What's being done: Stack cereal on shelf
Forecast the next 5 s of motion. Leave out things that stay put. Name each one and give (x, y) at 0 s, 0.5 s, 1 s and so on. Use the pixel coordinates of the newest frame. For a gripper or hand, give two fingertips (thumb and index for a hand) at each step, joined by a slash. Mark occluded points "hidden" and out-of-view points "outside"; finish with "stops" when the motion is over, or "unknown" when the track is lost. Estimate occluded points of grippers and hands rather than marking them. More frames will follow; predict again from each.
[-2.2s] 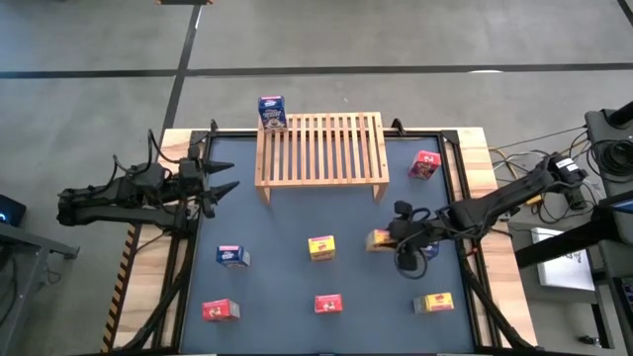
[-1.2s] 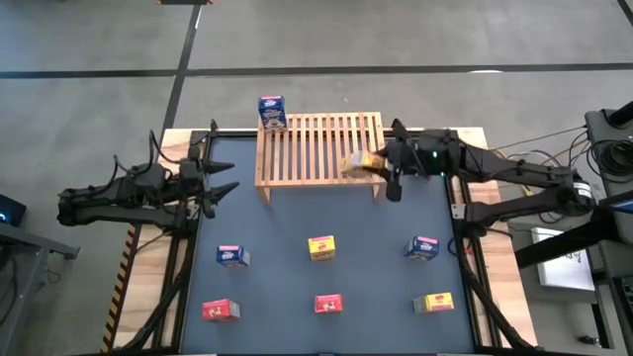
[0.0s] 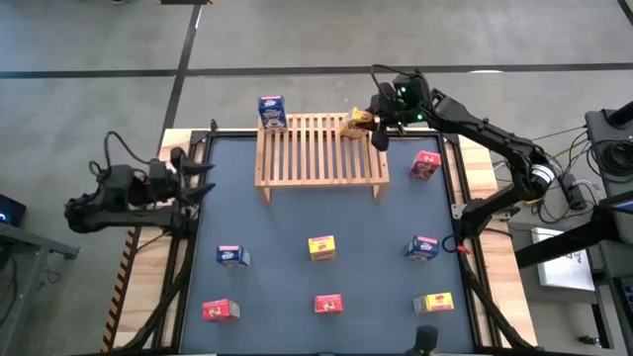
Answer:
robot's right gripper: (356, 123)/(357, 116) (358, 124)/(359, 117) (359, 123)/(360, 116) (360, 125)/(361, 118) (361, 126)/(362, 119) (361, 128)/(362, 120) (361, 130)/(362, 123) (362, 132)/(363, 124) (364, 129)/(366, 118) (367, 121)/(368, 113) (369, 120)/(370, 111)

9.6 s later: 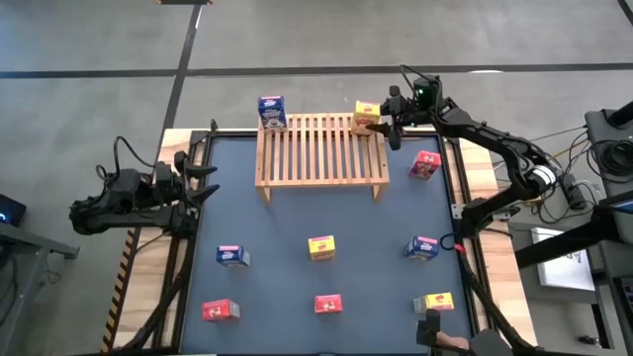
human hand: (432, 341)/(437, 333) (434, 342)/(439, 333) (438, 343)/(443, 333) (458, 347)/(465, 338) (488, 354)/(494, 349) outside outside outside outside outside outside
robot's left gripper: (218, 170)/(220, 185) (218, 170)/(220, 185) (219, 171)/(221, 186) (219, 171)/(221, 186) (219, 171)/(221, 186) (219, 171)/(221, 186) (219, 170)/(221, 186) (218, 170)/(220, 185) (218, 170)/(220, 185) (219, 171)/(221, 187) (234, 182)/(234, 198)
robot's right gripper: (366, 124)/(367, 113) (366, 126)/(367, 111) (367, 127)/(368, 111) (378, 121)/(382, 104) (395, 120)/(401, 103) (400, 129)/(406, 110) (394, 151)/(396, 131) (390, 170)/(387, 151) (382, 188)/(377, 169) (379, 200)/(373, 181) (377, 201)/(372, 182)

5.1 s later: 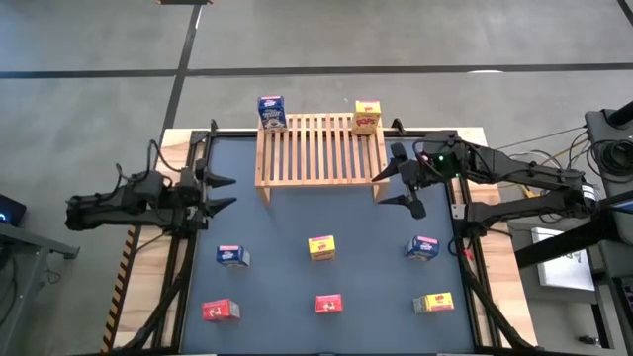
robot's left gripper: (238, 183)/(238, 199) (229, 205)/(230, 220) (225, 234)/(225, 248) (218, 236)/(219, 251) (217, 232)/(221, 253) (224, 234)/(226, 256) (227, 239)/(229, 260) (228, 238)/(231, 260) (229, 241)/(231, 263) (227, 247)/(228, 264) (229, 247)/(230, 259)

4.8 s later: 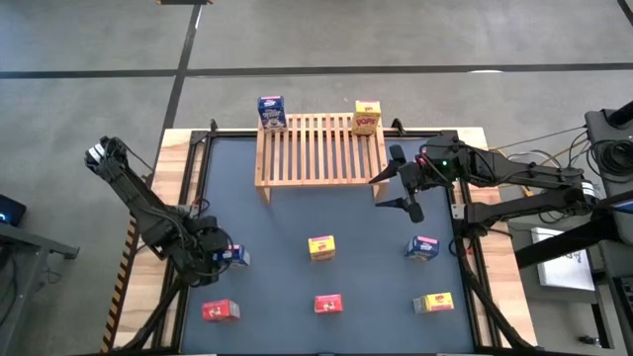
blue cereal box: (232, 256) (241, 240) (244, 198) (259, 160) (272, 144) (275, 141) stops
robot's left gripper: (230, 247)/(230, 260) (235, 236)/(235, 248) (237, 193)/(240, 205) (253, 153)/(256, 165) (267, 137)/(268, 148) (272, 131)/(273, 143) (269, 124)/(270, 139) (254, 119)/(256, 137) (230, 128)/(233, 143) (230, 160)/(232, 172) (236, 173)/(237, 185)
robot's right gripper: (374, 204)/(369, 184) (373, 203)/(368, 183) (359, 203)/(354, 183) (363, 200)/(357, 180) (363, 201)/(358, 181) (364, 202)/(359, 183) (366, 203)/(360, 184) (366, 203)/(360, 184) (365, 202)/(360, 182) stops

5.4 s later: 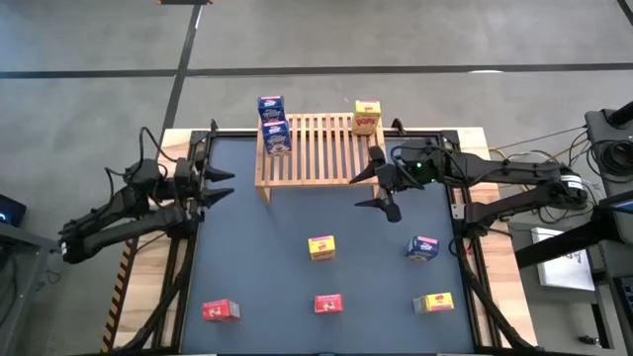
robot's left gripper: (236, 177)/(235, 189) (245, 185)/(243, 197) (253, 206)/(250, 218) (254, 208)/(253, 220) (259, 211)/(257, 223) (264, 215)/(263, 227) (269, 219)/(268, 231) (260, 215)/(259, 227) (259, 217)/(258, 228) stops
robot's right gripper: (354, 203)/(349, 183) (355, 201)/(351, 182) (360, 201)/(355, 181) (393, 210)/(389, 192) (418, 227)/(420, 210) (423, 236)/(427, 220) (426, 239)/(431, 224) (421, 234)/(426, 219) (422, 249)/(424, 232) (420, 256)/(423, 233) (422, 258)/(424, 235)

